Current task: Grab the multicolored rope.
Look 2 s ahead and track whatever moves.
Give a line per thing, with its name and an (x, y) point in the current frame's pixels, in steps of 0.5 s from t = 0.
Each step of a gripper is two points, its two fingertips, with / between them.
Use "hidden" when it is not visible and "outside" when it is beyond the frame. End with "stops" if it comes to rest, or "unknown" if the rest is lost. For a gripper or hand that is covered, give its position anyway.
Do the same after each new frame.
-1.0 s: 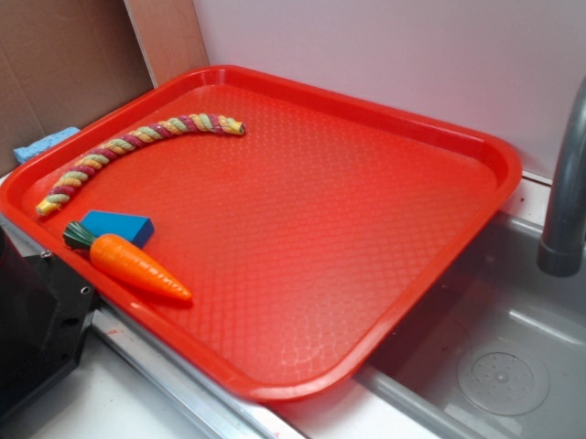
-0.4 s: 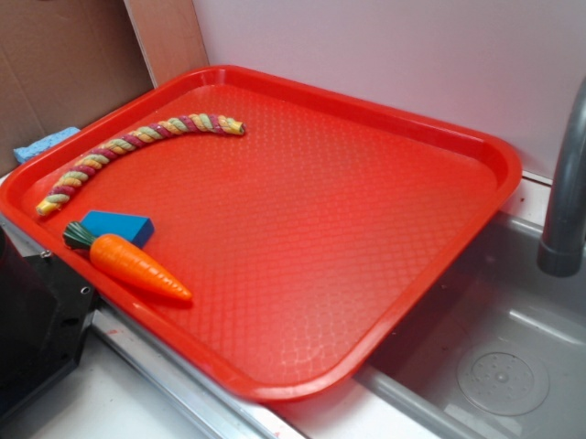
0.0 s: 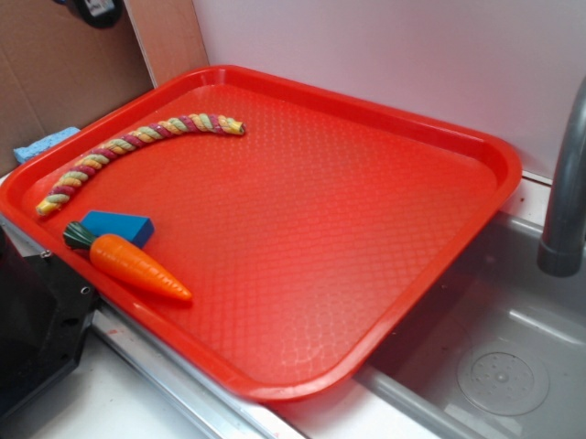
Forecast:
robot's right gripper: (69, 0)/(104, 17) (123, 35)/(142, 59) (144, 81)/(160, 108) (154, 118)/(168, 145) (159, 128)/(167, 144)

